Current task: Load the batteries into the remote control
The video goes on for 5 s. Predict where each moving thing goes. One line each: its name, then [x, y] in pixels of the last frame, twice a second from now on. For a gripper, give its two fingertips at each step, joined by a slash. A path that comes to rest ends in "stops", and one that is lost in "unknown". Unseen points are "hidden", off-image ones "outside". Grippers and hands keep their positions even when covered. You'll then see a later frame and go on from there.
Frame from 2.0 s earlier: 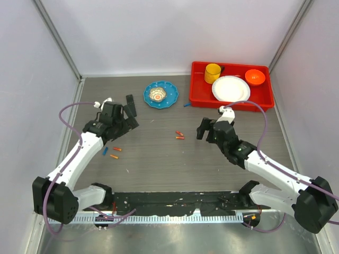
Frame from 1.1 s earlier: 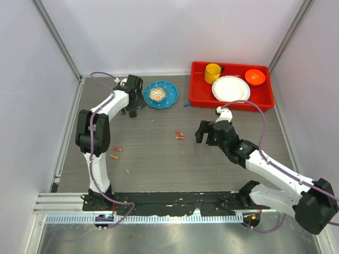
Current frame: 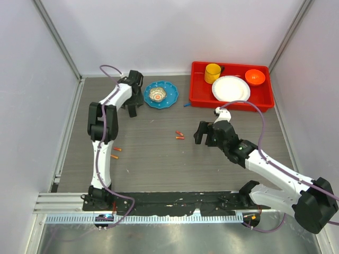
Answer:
black remote control: [131, 105] [131, 105] [131, 105] [133, 109] [146, 117] [153, 123] [156, 127] [161, 129] [163, 129] [166, 129] [171, 129]
robot's left gripper: [125, 108]/[137, 106] [126, 108]/[135, 106] [126, 108]/[135, 105] [130, 110]/[135, 108] [145, 107]/[148, 104] [151, 119]/[152, 119] [155, 125]/[155, 125] [162, 129]/[161, 128] [163, 128]/[163, 127] stops
robot's right gripper: [195, 135]/[212, 136] [195, 135]/[213, 136] [195, 135]/[213, 136] [195, 135]/[213, 136] [192, 129]/[208, 131] [178, 140]/[187, 140] [175, 139]/[181, 138] [167, 140]/[172, 139] [162, 141]/[166, 139] [162, 140]/[164, 139] [162, 142]/[163, 141]

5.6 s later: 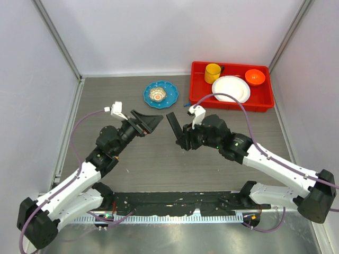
black remote control: [177, 129] [178, 134] [178, 134] [177, 134] [177, 134] [173, 132] [161, 127] stops
black battery cover: hidden hidden hidden hidden hidden [179, 143] [168, 137] stops
robot's left gripper: [153, 119]/[162, 116] [162, 136]/[174, 132] [170, 133]/[178, 129] [175, 132]/[179, 130] [179, 130]/[180, 130] [175, 128]/[175, 127] [158, 123]/[159, 122] [161, 121]/[161, 121] [163, 123]/[164, 123] [161, 123]/[162, 123] [160, 123]/[161, 123]
robot's right gripper: [177, 142]/[183, 138] [181, 144]/[188, 140] [179, 145]/[186, 141] [179, 146]/[186, 141] [178, 146]/[186, 142] [179, 145]/[189, 139] [181, 144]/[195, 140] [175, 135]/[183, 137] [170, 135]/[175, 138] [167, 133]/[172, 137] [165, 133]/[169, 137]

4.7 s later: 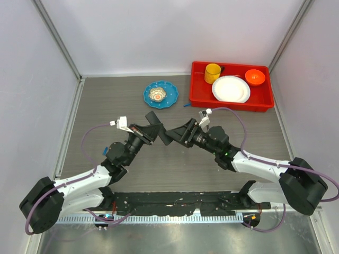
black remote control: [159, 128] [159, 128] [158, 128] [158, 128] [158, 128] [158, 128] [158, 129] [158, 129] [162, 131] [165, 132] [164, 132]
robot's left gripper: [160, 123]/[161, 123] [160, 124]/[161, 123] [160, 123]/[161, 123] [160, 123]/[161, 123] [159, 123]/[160, 123] [159, 123]/[160, 123] [159, 124]/[159, 123] [159, 125]/[159, 124] [163, 127]/[164, 126] stops
robot's right gripper: [166, 132]/[171, 136] [164, 134]/[168, 138] [163, 133]/[167, 137] [163, 134]/[166, 137] [163, 134]/[166, 137] [162, 134]/[166, 138] [162, 133]/[169, 138] [171, 134]/[184, 133] [172, 139]/[189, 130] [172, 148]/[187, 139] [170, 150]/[183, 141]

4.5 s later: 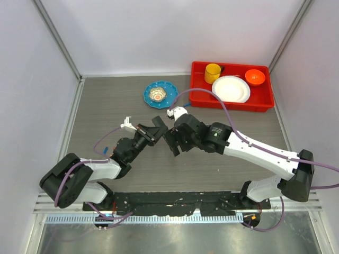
black remote control: [165, 132] [164, 132] [164, 132] [164, 132] [163, 131] [161, 129] [151, 130] [146, 138] [145, 141] [146, 143] [148, 140]
black battery cover: [171, 143] hidden hidden hidden hidden hidden hidden hidden [197, 137] [197, 137] hidden
robot's left gripper: [166, 127]/[166, 127] [165, 127]/[166, 126] [165, 127]/[166, 126] [165, 127]/[165, 126] [165, 126]/[165, 125] [161, 124]/[161, 123] [152, 125]/[152, 125] [147, 133]/[147, 132] [146, 137]/[146, 136] [147, 138]/[147, 138] [149, 135]/[149, 135]
robot's right gripper: [172, 148]/[186, 139] [170, 150]/[183, 141] [169, 149]/[180, 142] [170, 148]/[177, 143] [169, 148]/[177, 142] [171, 146]/[179, 141] [192, 140]/[200, 137] [194, 136]/[202, 135] [194, 139]/[203, 138] [189, 137]/[201, 136] [169, 145]/[177, 146]

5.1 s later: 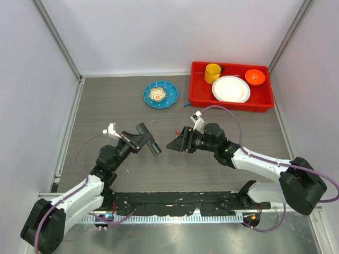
black remote control: [149, 139] [150, 139] [149, 140] [149, 140] [148, 142] [148, 142] [147, 142] [146, 143] [143, 142] [141, 141] [140, 140]
robot's left gripper: [150, 134]/[150, 134] [152, 134]/[152, 133] [149, 134]/[150, 134] [151, 135]/[151, 135] [150, 137]/[150, 137] [150, 137]/[150, 137] [150, 137]/[150, 137] [148, 137]/[148, 137] [147, 138]/[147, 138] [142, 136]/[142, 136] [142, 135]/[142, 134]
robot's right gripper: [167, 146]/[174, 147] [161, 148]/[166, 149] [198, 121]/[208, 123] [221, 129]/[228, 130] [216, 129]/[223, 130] [215, 131]/[221, 132] [217, 132]/[218, 132] [204, 126]/[205, 126] [194, 137]/[194, 137] [191, 137]/[191, 138] [196, 146]/[196, 147]

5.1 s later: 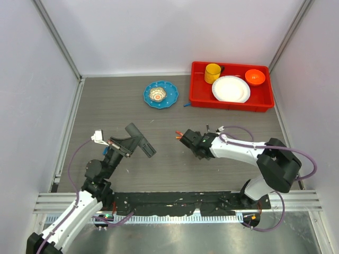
black remote control: [140, 140] [140, 140] [140, 141] [141, 142] [143, 142] [143, 143] stops
robot's left gripper: [142, 135]/[142, 134] [142, 135]/[142, 134] [141, 135]/[141, 135] [142, 136]/[142, 136] [144, 137]/[144, 137] [146, 139]/[146, 138] stops
robot's right gripper: [196, 148]/[197, 149] [197, 152]/[199, 154] [195, 150]/[198, 155] [192, 147]/[199, 152] [188, 146]/[202, 140] [187, 156]/[201, 148] [188, 154]/[202, 147] [188, 152]/[203, 146] [190, 149]/[204, 146] [192, 147]/[203, 150] [193, 147]/[200, 149]

